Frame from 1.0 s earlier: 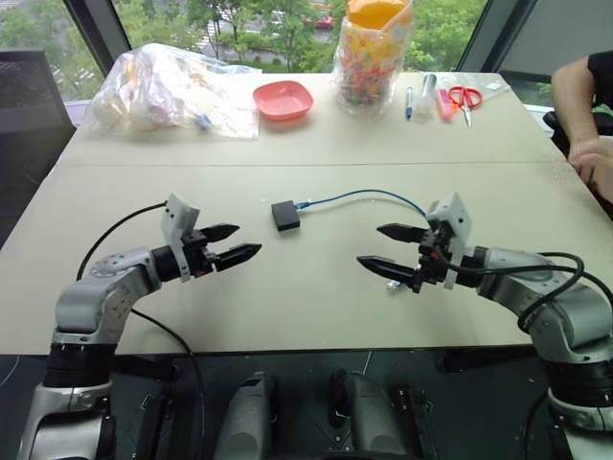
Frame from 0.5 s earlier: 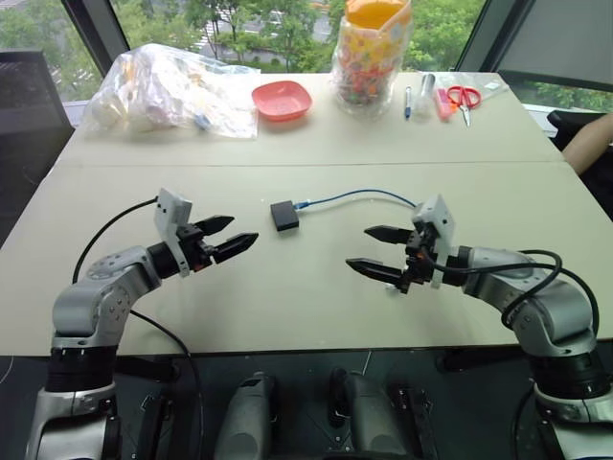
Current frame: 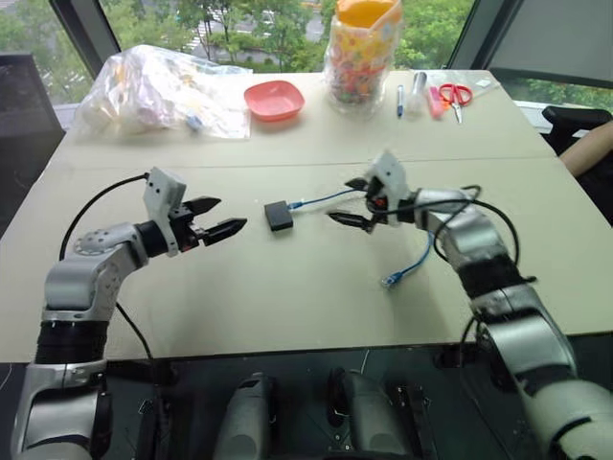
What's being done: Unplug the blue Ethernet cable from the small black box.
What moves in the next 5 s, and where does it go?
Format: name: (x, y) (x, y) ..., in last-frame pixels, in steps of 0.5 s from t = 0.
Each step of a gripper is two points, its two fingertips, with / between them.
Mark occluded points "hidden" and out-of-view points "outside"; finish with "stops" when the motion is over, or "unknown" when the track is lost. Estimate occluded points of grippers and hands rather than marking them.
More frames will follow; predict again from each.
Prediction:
small black box: (279, 216) (274, 217) (260, 211) (276, 168) (284, 140) (286, 124) (282, 127) (278, 131) (278, 134) (282, 131) (295, 140)
blue Ethernet cable: (388, 218) (383, 218) (375, 217) (385, 197) (391, 186) (394, 179) (389, 178) (385, 177) (383, 176) (384, 173) (398, 176)
left gripper: (221, 199)/(247, 220) (221, 221)/(249, 241) (204, 227)/(233, 243) (225, 186)/(246, 198) (256, 152)/(267, 161) (274, 133)/(279, 139) (274, 134)/(279, 138) (274, 135)/(279, 138) (274, 134)/(280, 136) (277, 131)/(283, 132) (289, 140)/(294, 139)
right gripper: (345, 183)/(327, 214) (310, 193)/(296, 217) (286, 204)/(284, 208) (305, 165)/(303, 169) (314, 140)/(311, 145) (317, 126)/(314, 131) (315, 125)/(311, 130) (312, 123)/(307, 130) (323, 137)/(312, 144) (343, 157)/(324, 161) (321, 128)/(316, 126)

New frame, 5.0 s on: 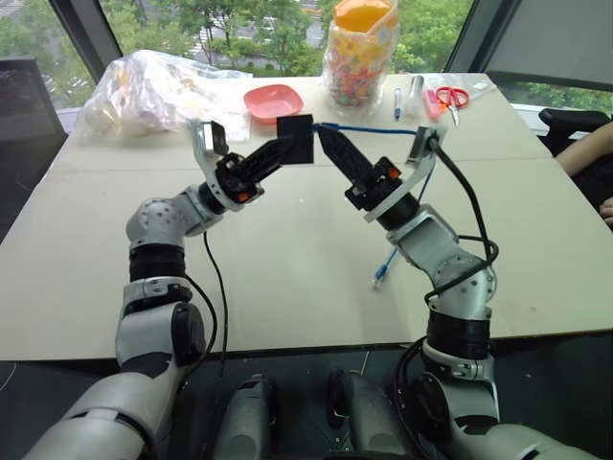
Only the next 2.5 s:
small black box: (295, 140) (298, 147) (284, 144) (277, 148) (312, 168) (339, 185)
blue Ethernet cable: (398, 176) (400, 181) (410, 177) (441, 199) (444, 209) (445, 215)
left gripper: (289, 140)/(294, 139) (293, 147)/(299, 146) (280, 144)/(284, 142) (273, 148)/(278, 149) (308, 166)/(316, 171) (334, 181)/(343, 189)
right gripper: (321, 128)/(316, 126) (320, 132)/(317, 130) (339, 129)/(336, 126) (373, 153)/(365, 152) (366, 193)/(351, 194) (366, 214)/(344, 216)

